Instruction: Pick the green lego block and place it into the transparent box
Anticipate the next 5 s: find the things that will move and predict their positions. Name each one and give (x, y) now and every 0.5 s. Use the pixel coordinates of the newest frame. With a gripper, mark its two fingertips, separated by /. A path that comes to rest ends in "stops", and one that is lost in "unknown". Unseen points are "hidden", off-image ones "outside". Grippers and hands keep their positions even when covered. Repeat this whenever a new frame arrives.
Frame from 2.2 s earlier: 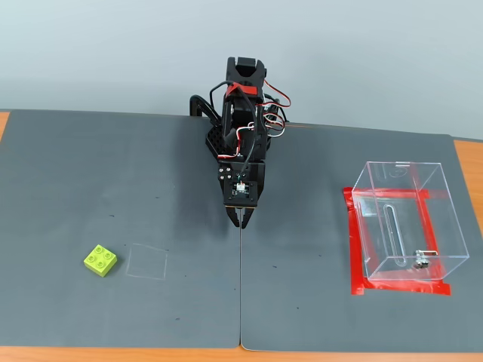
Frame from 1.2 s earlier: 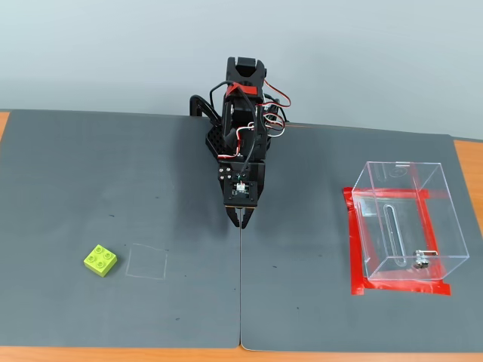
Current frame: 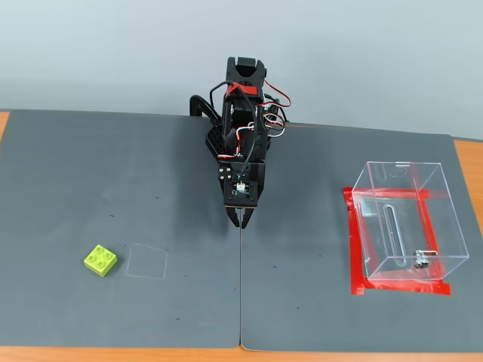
gripper: (238, 227)/(238, 227) (238, 227)/(238, 227) (237, 227)/(237, 227) (238, 221)/(238, 221) (224, 229)/(224, 229) (161, 208)/(161, 208) (127, 200)/(126, 200) (98, 216)/(77, 203) (89, 240)/(55, 222) (95, 261)/(56, 245) (104, 268)/(65, 254)

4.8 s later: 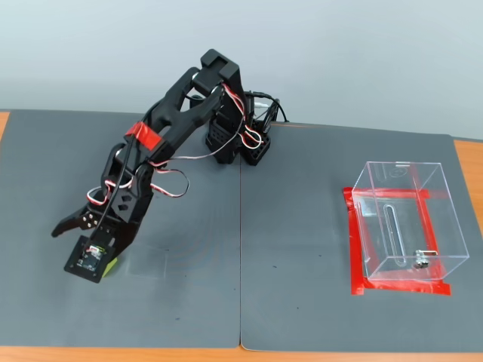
green lego block: (100, 260) (100, 260) (100, 260) (100, 260) (100, 260) (101, 260) (103, 260) (101, 256) (170, 258) (337, 228) (400, 190)
gripper: (101, 266)/(62, 251) (108, 270)/(71, 257) (114, 271)/(77, 259) (114, 271)/(77, 259) (112, 271)/(81, 261) (112, 271)/(92, 265) (112, 271)/(98, 267) (109, 270)/(95, 264) (176, 266)/(159, 264) (333, 233)/(324, 241) (399, 186)/(399, 196)

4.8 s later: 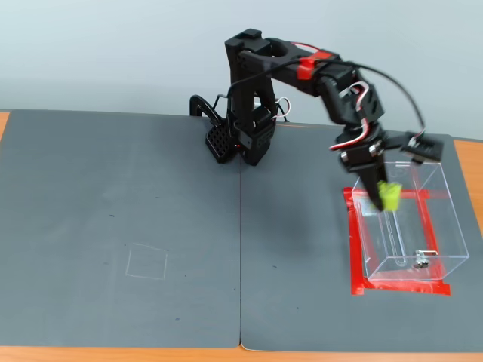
green lego block: (389, 195) (417, 183) (423, 183) (405, 241) stops
gripper: (385, 201)/(382, 210) (412, 185)/(414, 194) (419, 184)/(422, 194) (419, 183)/(422, 195) (418, 185)/(419, 189) (368, 201)/(368, 201) (319, 209)/(319, 209) (258, 216)/(258, 216) (244, 226)/(244, 226) (238, 228)/(238, 228) (239, 227)/(239, 227)

